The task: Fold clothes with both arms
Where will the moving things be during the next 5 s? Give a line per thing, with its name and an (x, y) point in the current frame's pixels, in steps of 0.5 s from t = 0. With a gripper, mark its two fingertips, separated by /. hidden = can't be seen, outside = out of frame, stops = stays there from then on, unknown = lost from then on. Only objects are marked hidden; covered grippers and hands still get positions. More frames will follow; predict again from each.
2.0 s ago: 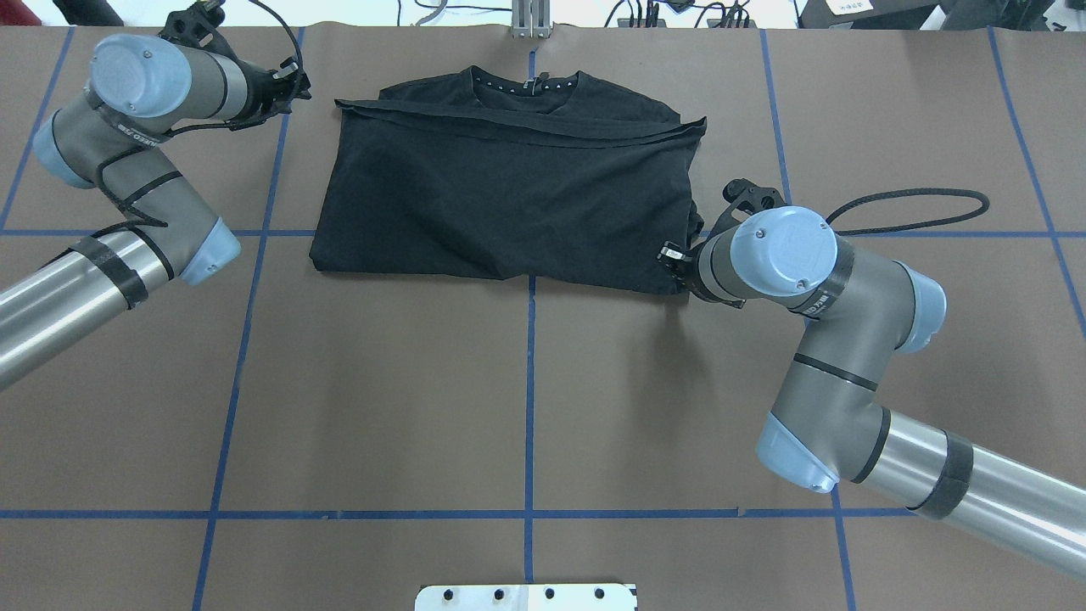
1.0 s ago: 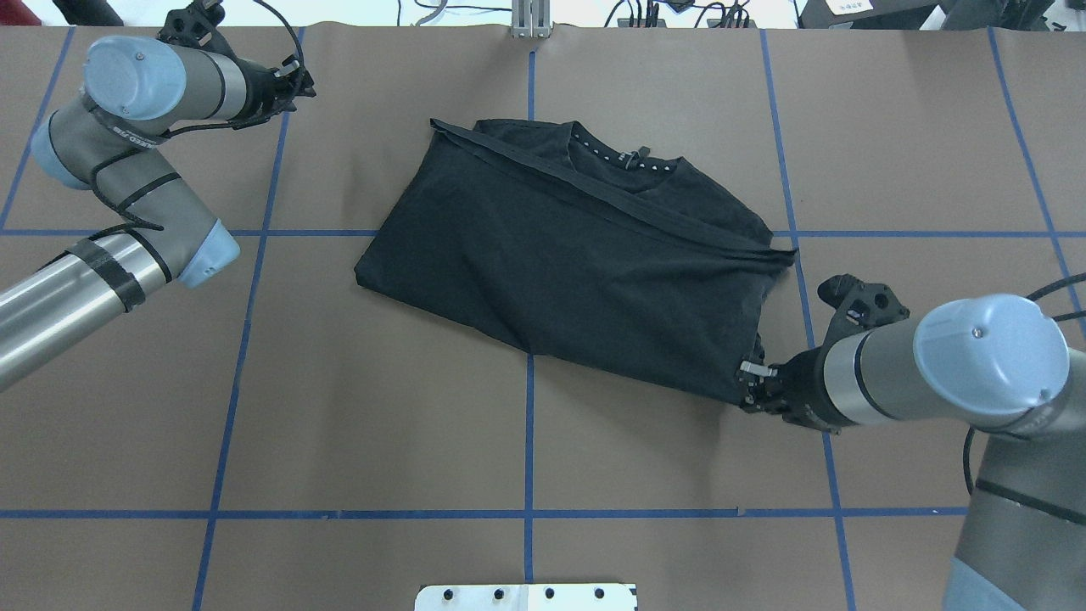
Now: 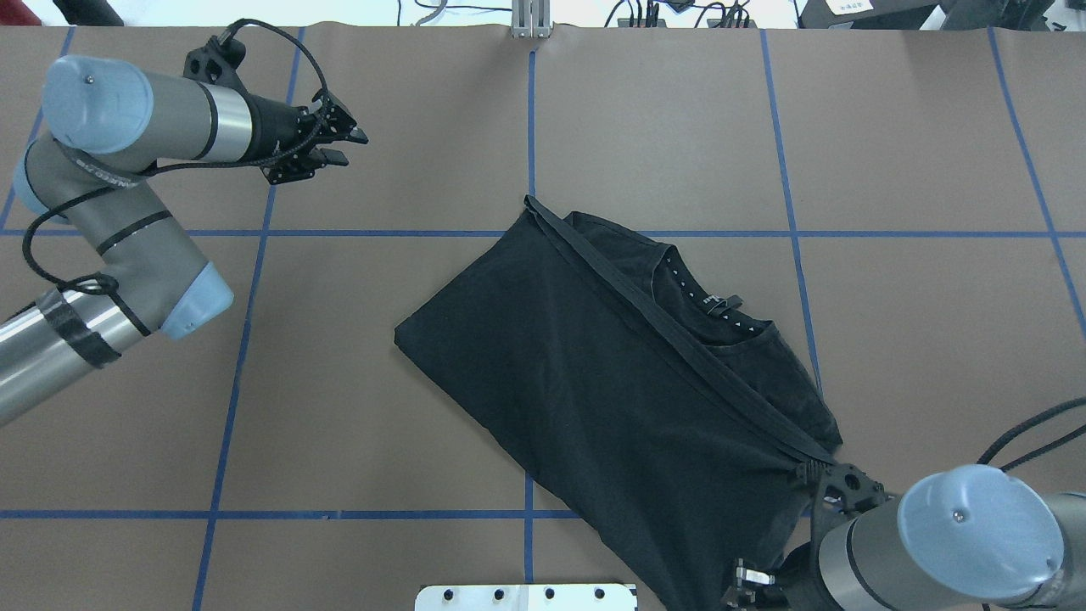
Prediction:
black T-shirt: (636, 401) (636, 402) (636, 402) (636, 402) (636, 402) (627, 386) (585, 341) (547, 301) (540, 290) (534, 280) (531, 275)
robot's left gripper: (349, 157)/(366, 138) (384, 271)/(407, 248) (399, 340)/(424, 319) (396, 350)/(421, 330) (402, 346)/(415, 335) (413, 316)/(414, 315) (403, 183)/(404, 183) (433, 87)/(434, 87) (436, 72)/(458, 61) (378, 105)/(420, 84) (335, 140)/(377, 122)
robot's right gripper: outside (689, 465)/(758, 500) (654, 362)/(716, 402) (649, 354)/(710, 394) (648, 354)/(709, 394) (645, 351)/(706, 391) (645, 332)/(705, 373) (654, 306)/(712, 348) (644, 274)/(700, 316) (606, 345)/(673, 364) (604, 413)/(662, 390)

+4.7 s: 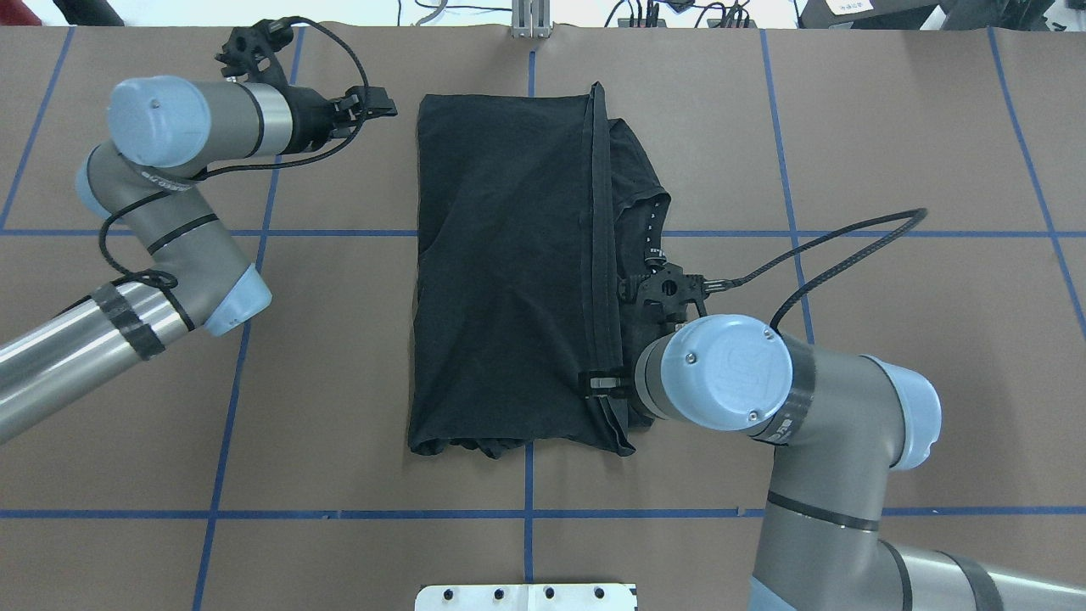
robot's left gripper: (353, 128)/(395, 108) (332, 143)/(374, 125) stops
robot's right gripper: (601, 385)/(666, 383) (606, 419)/(659, 388) (603, 434)/(652, 399) (620, 423)/(666, 389) (646, 407)/(693, 374) (660, 414)/(710, 383) (625, 396)/(678, 368) (609, 369)/(661, 343) (597, 364)/(649, 338) stops

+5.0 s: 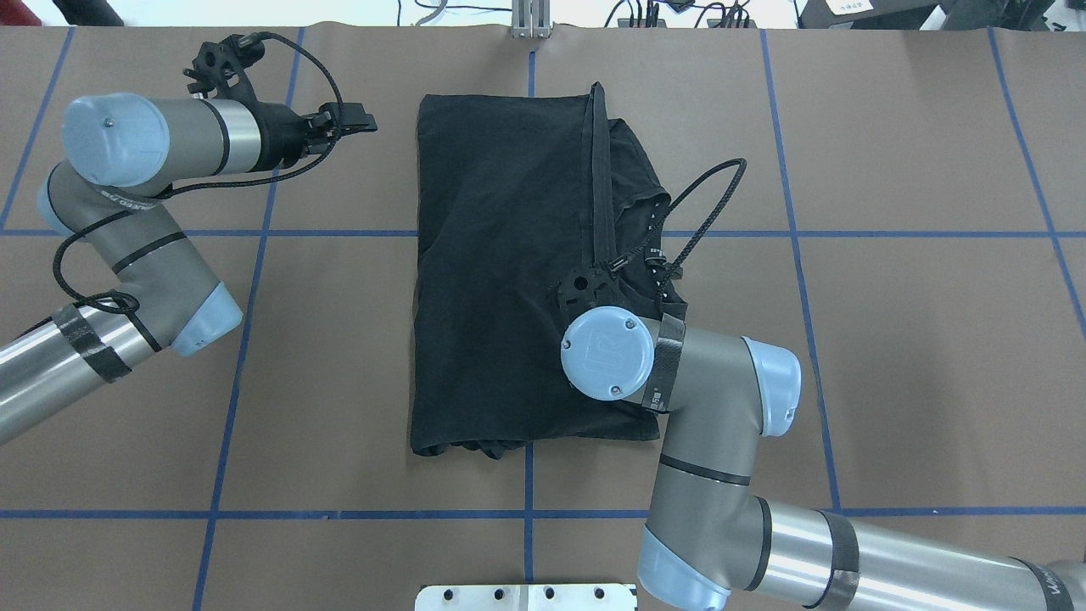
robot's right gripper: (595, 366)/(646, 341) (598, 369)/(648, 344) (611, 372)/(660, 347) (654, 364)/(701, 337) (661, 357)/(709, 330) (589, 333)/(639, 308) (588, 331)/(637, 308) (604, 333)/(651, 310) (664, 311)/(710, 285) (647, 292)/(695, 265) (587, 282)/(638, 260)

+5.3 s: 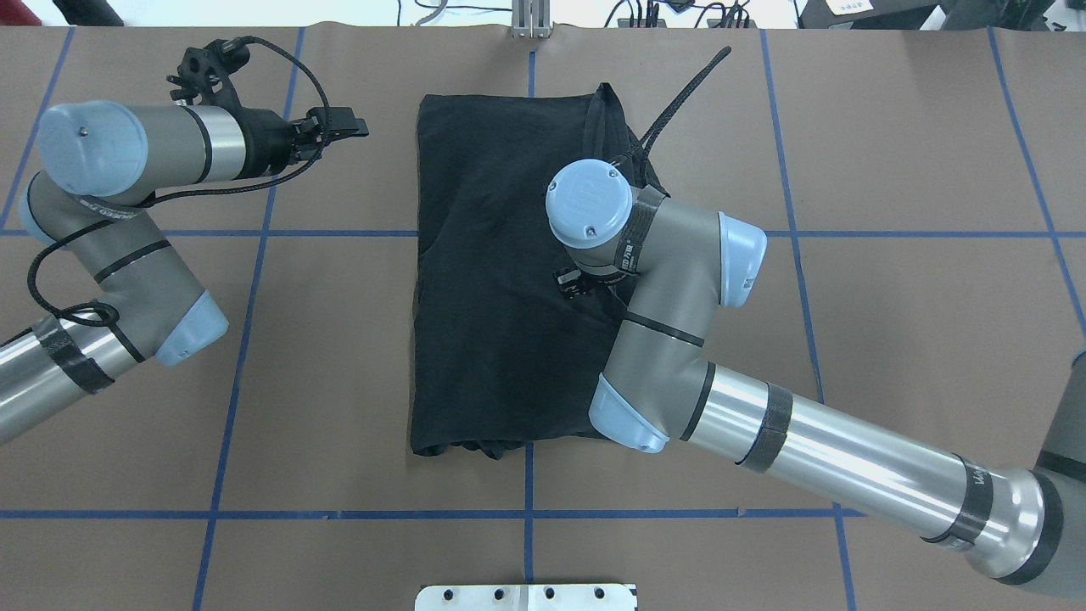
black T-shirt: (536, 275) (543, 274) (567, 266) stops
robot's right gripper: (588, 289)/(638, 266) (611, 296)/(659, 273) (667, 270)/(714, 245) (675, 250)/(724, 224) (640, 239)/(696, 222) (636, 281)/(691, 303) (667, 323)/(709, 357) (662, 357)/(701, 389) (674, 371)/(713, 403) (682, 384)/(704, 402) (689, 395)/(691, 396)

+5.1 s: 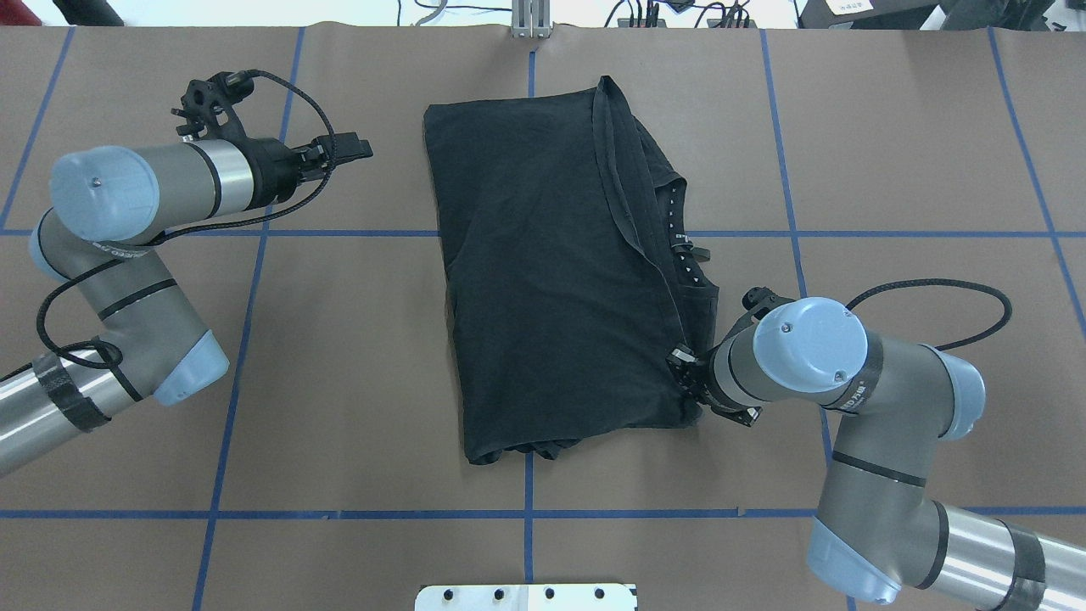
black T-shirt: (567, 270) (569, 275) (582, 302) (586, 309) stops
robot's left gripper: (326, 169)/(370, 149) (342, 185)/(385, 161) (402, 308)/(444, 275) (425, 440)/(465, 400) (440, 506)/(481, 469) (451, 514)/(483, 486) (456, 512)/(486, 485) (462, 509)/(489, 485) (464, 505)/(488, 484) (477, 491)/(477, 491) (485, 486)/(486, 486)
robot's right gripper: (687, 394)/(690, 396) (691, 398)/(694, 400) (701, 431)/(704, 433) (703, 444)/(705, 447) stops

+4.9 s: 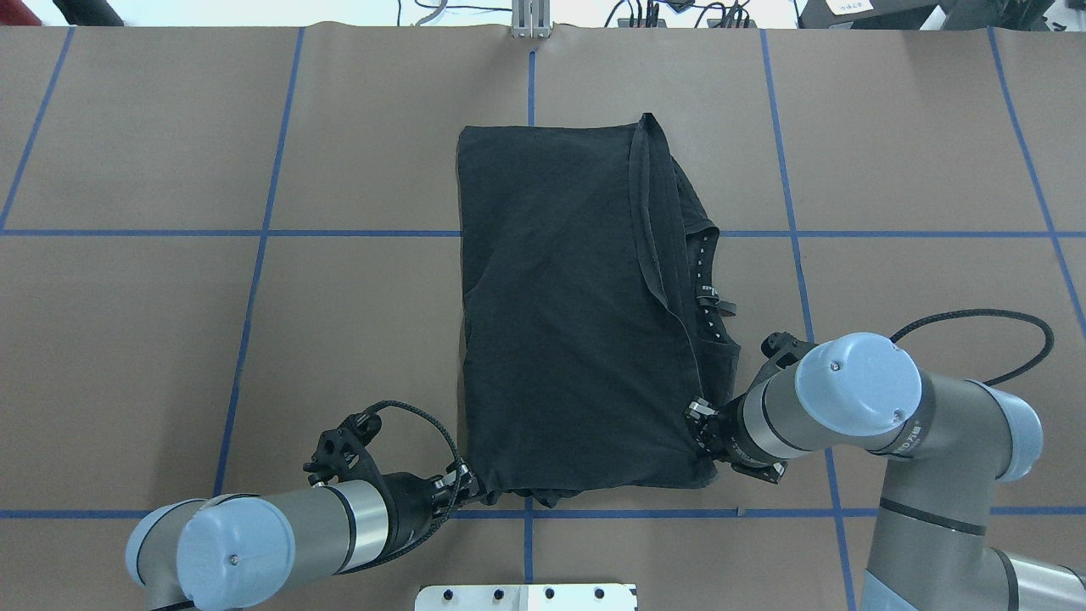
black T-shirt: (587, 312) (590, 324) (592, 272) (595, 249) (592, 241) (588, 238) stops
robot's left gripper: (483, 488)/(483, 488) (487, 482)/(487, 482) (462, 369)/(463, 369) (446, 227)/(446, 227) (452, 174)/(452, 174) (425, 135)/(439, 117) (384, 109)/(422, 63) (325, 147)/(375, 123) (183, 168)/(236, 174) outside/(24, 196) outside
robot's right gripper: (702, 452)/(704, 454) (712, 448)/(715, 451) (749, 342)/(751, 345) (705, 221)/(708, 223) (682, 172)/(685, 174) (652, 124)/(673, 139) (663, 78)/(714, 110) (770, 98)/(825, 116) (935, 95)/(994, 94) outside outside

